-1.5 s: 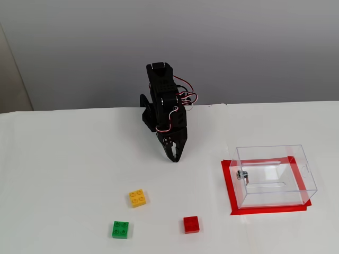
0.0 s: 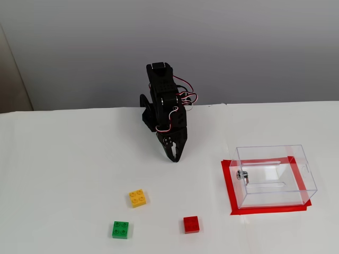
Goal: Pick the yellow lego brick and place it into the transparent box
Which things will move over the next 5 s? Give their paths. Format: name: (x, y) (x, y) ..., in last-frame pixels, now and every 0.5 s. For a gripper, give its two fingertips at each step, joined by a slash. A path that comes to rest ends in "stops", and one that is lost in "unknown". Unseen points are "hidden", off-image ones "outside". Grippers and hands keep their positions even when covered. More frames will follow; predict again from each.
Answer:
black robot gripper: (174, 161)/(177, 161) (176, 164)/(179, 164) (177, 166)/(180, 166) (178, 166)/(181, 166) (177, 157)/(181, 158) (171, 143)/(175, 144) (151, 136)/(155, 137) (135, 142)/(141, 145) (125, 150)/(138, 155) (115, 158)/(135, 166) (110, 178)/(129, 187)

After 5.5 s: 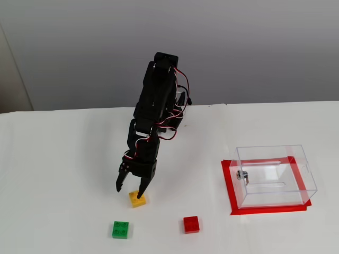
black robot gripper: (118, 191)/(138, 198) (120, 190)/(140, 197) (117, 187)/(141, 196) (117, 188)/(142, 196) (117, 195)/(144, 197) (119, 197)/(144, 193) (113, 193)/(138, 189) (119, 199)/(143, 193) (120, 200)/(148, 196) (122, 198)/(151, 195) (122, 200)/(150, 199)

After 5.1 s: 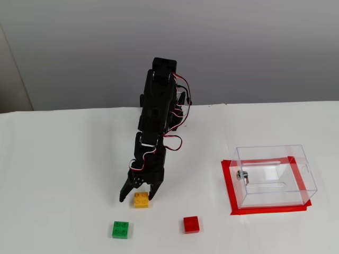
yellow lego brick: (141, 200) (141, 200) (143, 200) (149, 195) (156, 186) (175, 169) (203, 160) (230, 161) (256, 160) (272, 156) (271, 159)
black robot gripper: (121, 201)/(150, 199) (122, 201)/(150, 199) (130, 201)/(151, 199) (139, 196)/(156, 193) (146, 188)/(164, 185) (164, 174)/(183, 169) (193, 167)/(211, 157) (222, 169)/(236, 156) (248, 170)/(260, 154) (264, 166)/(273, 149) (263, 167)/(272, 151)

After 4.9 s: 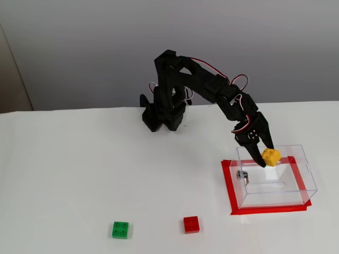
yellow lego brick: (271, 157) (271, 166) (271, 174) (271, 183) stops
black robot gripper: (264, 167)/(273, 150) (260, 166)/(269, 153) (257, 166)/(265, 156) (254, 165)/(261, 158) (212, 164)/(216, 163) (188, 161)/(191, 161) (180, 160)/(183, 160) (175, 161)/(178, 161) (171, 162)/(174, 162) stops

